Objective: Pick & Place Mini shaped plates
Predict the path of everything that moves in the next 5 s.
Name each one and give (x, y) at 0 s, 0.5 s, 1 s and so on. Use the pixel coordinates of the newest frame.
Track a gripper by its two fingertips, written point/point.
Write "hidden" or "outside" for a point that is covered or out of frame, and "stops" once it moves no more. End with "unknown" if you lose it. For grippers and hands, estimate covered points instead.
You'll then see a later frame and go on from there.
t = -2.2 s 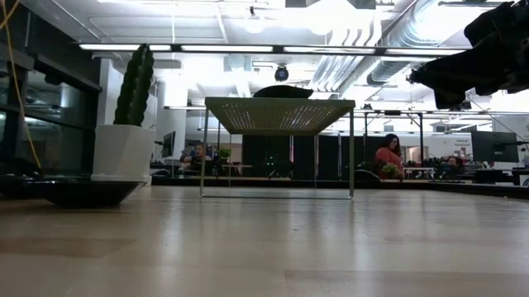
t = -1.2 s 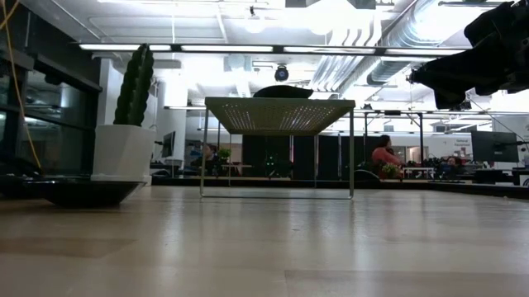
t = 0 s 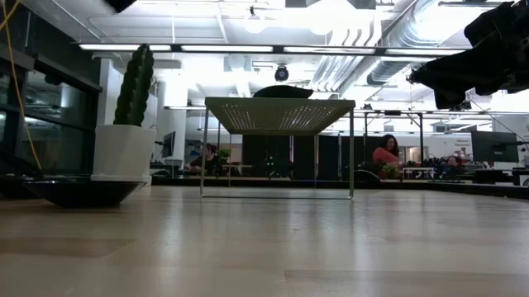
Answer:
black square mini plate: (118, 1) (172, 12) (225, 23) (232, 42) (238, 60) (257, 73) (266, 82) (268, 89) (269, 93) hidden hidden
robot's left gripper: outside outside (212, 27)/(212, 27) (208, 41)/(208, 41) (214, 59)/(214, 59) (243, 74)/(243, 74) (252, 89)/(252, 89) (257, 93)/(257, 93) (253, 100)/(253, 100) (253, 102)/(253, 102) (255, 101)/(251, 103)

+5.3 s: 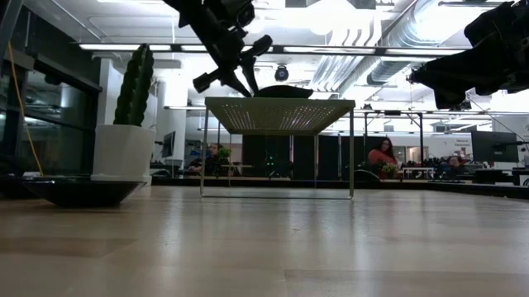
black oval mini plate: (85, 192) (85, 192) (85, 192) (85, 192) (85, 192) (85, 192) (85, 192) (85, 192) (85, 192) (115, 157) (167, 100)
robot's left gripper: (255, 98)/(250, 101) (228, 80)/(223, 82) (182, 55)/(176, 56) (132, 75)/(124, 73) (95, 146)/(90, 144) (102, 173)/(86, 167) (100, 187)/(91, 185) (100, 189)/(93, 188) (96, 189)/(93, 188) (100, 180)/(100, 180) (166, 106)/(166, 106)

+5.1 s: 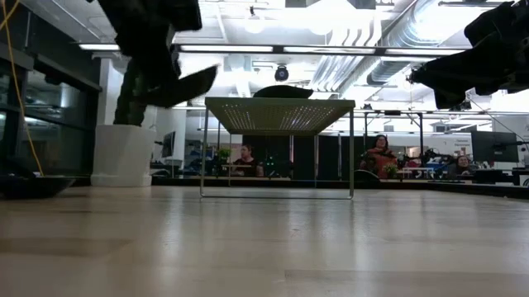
black oval mini plate: (177, 89) (234, 49) (264, 48) (271, 59) (271, 71) (273, 75) (275, 76) (277, 79) (280, 86) (280, 89) (284, 88)
robot's left gripper: (179, 93)/(179, 93) (228, 61)/(228, 61) (243, 56)/(243, 56) (250, 67)/(250, 67) (251, 80)/(252, 79) (252, 82)/(253, 81) (255, 87)/(256, 86) (256, 87)/(257, 86) (256, 87)/(257, 86) (252, 92)/(262, 78) (258, 81)/(268, 66)

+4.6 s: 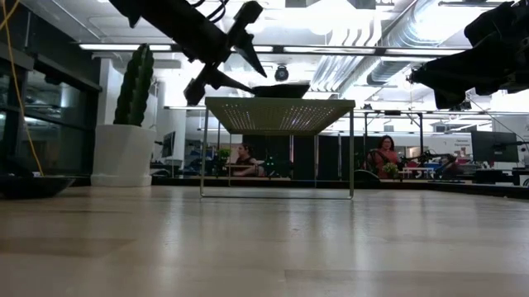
black oval mini plate: (280, 90) (284, 88) (288, 87) (291, 91) stops
robot's left gripper: (252, 91)/(263, 77) (258, 81)/(268, 66) (262, 76)/(272, 61) (260, 62)/(271, 48) (214, 67)/(224, 58) (152, 87)/(159, 76) (99, 111)/(109, 102) (58, 140)/(63, 134) (54, 124)/(54, 125) (63, 138)/(61, 144) (40, 150)/(35, 161)

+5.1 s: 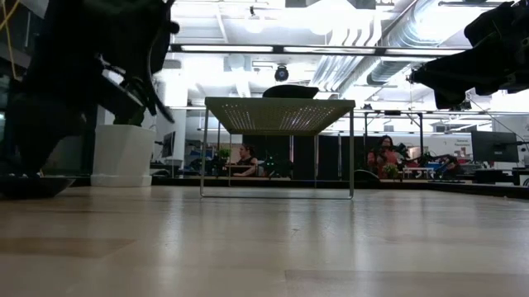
black round mini plate: (31, 187) (31, 187) (31, 187) (31, 187) (31, 187) (31, 187) (31, 187) (31, 187) (30, 186) (38, 165) (93, 101)
robot's left gripper: (39, 154)/(34, 165) (31, 168)/(27, 182) (27, 180)/(25, 195) (29, 176)/(27, 191) (32, 176)/(30, 190) (33, 183)/(32, 192) (31, 186)/(29, 194) (30, 186)/(29, 194) (27, 188)/(27, 189) (37, 168)/(37, 168) (90, 102)/(90, 102)

